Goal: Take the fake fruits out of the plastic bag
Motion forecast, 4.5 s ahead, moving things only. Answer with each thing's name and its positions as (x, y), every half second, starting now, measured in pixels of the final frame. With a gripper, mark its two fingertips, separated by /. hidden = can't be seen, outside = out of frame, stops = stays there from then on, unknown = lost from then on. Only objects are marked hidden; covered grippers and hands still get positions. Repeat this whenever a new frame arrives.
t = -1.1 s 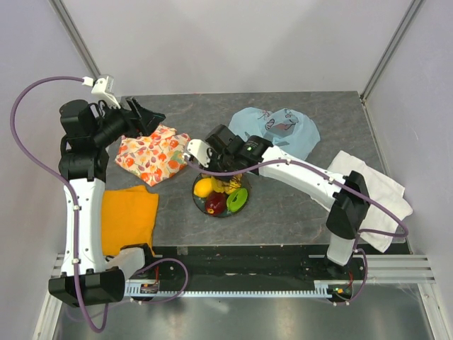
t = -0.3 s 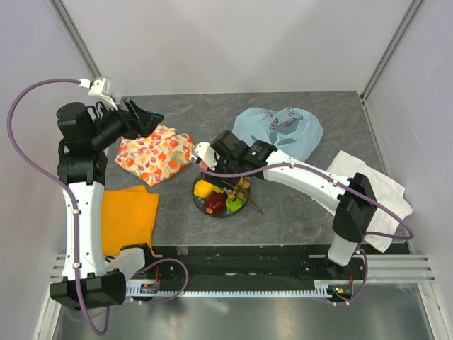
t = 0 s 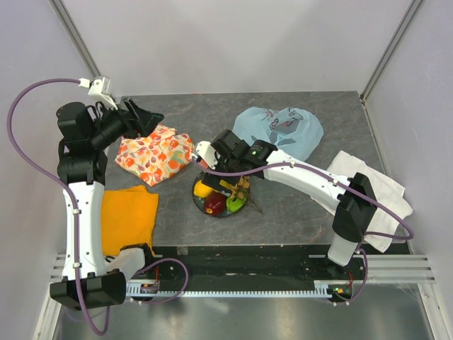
light blue plastic bag: (278, 133) (278, 139) (282, 138) (305, 126) (310, 120) stops
tan longan bunch with stem: (239, 187) (239, 187) (241, 186) (250, 182) (255, 181) (258, 179) (250, 163) (224, 160) (216, 177) (212, 189)
robot's right gripper: (220, 191)/(228, 169) (216, 175)/(226, 153) (236, 146)/(251, 130) (255, 133)/(272, 117) (261, 199)/(279, 191) (263, 189)/(277, 186) (261, 166)/(261, 166) (233, 171)/(233, 171) (223, 178)/(225, 176) (222, 182)/(229, 174)

